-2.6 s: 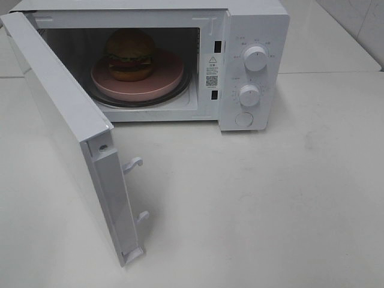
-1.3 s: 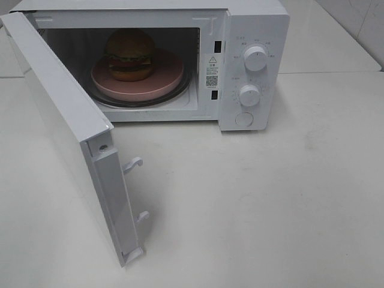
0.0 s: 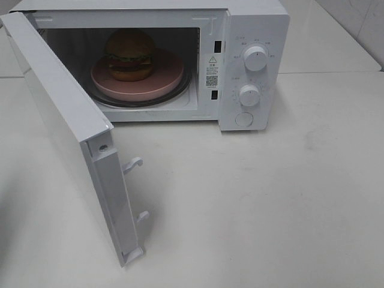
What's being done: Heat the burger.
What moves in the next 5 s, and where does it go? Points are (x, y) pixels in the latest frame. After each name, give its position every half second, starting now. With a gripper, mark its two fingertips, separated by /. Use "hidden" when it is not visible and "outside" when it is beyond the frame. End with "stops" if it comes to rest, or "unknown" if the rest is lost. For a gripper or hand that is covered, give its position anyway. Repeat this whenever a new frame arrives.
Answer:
white microwave door: (71, 125) (71, 125) (71, 125) (89, 120) (106, 107) (123, 88) (124, 76) stops
left gripper: outside outside (17, 89)/(19, 95) (56, 100)/(58, 106) (101, 92)/(104, 98) (151, 71)/(154, 76) (172, 47)/(175, 52) (194, 53)/(198, 56) (182, 52)/(185, 56) (197, 110)/(199, 114) (159, 165)/(162, 168)

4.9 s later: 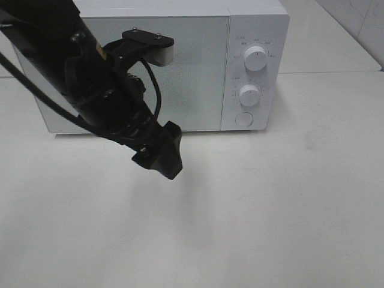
left gripper: (175, 169)/(178, 172) (95, 151)/(99, 152) outside outside outside outside outside outside outside outside outside

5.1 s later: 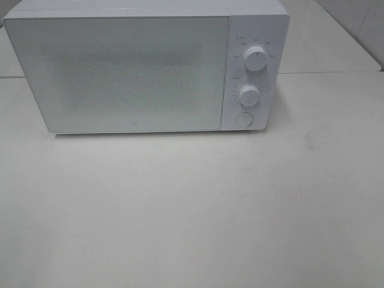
right gripper: outside outside outside (353, 70)/(367, 62) (334, 59)/(365, 57) (330, 58)/(379, 61) (291, 88)/(343, 87) (265, 95)/(316, 93) (245, 93)/(294, 92) (224, 92)/(273, 92) (226, 90)/(272, 90)

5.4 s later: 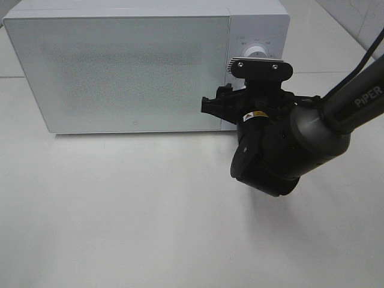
right gripper: (227, 88)/(272, 88) (226, 92)/(271, 92) (227, 95)/(270, 95) (228, 96)/(270, 95) (229, 97)/(268, 96) (238, 96)/(260, 96) (238, 96)/(260, 96) (238, 96)/(260, 96) (238, 96)/(260, 96) (238, 95)/(260, 97) (239, 92)/(259, 99)

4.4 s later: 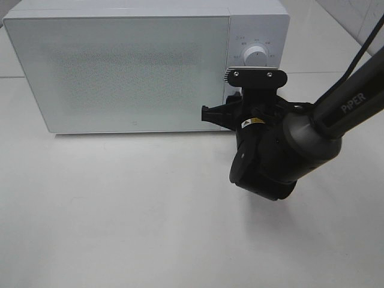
right gripper: (238, 95)/(260, 96) (239, 93)/(259, 98) (241, 90)/(258, 101) (242, 88)/(256, 103) (245, 86)/(253, 105) (248, 85)/(250, 105) (251, 86)/(247, 105) (253, 86)/(245, 104) (255, 87)/(244, 104) (255, 87)/(244, 104) (254, 84)/(244, 107)

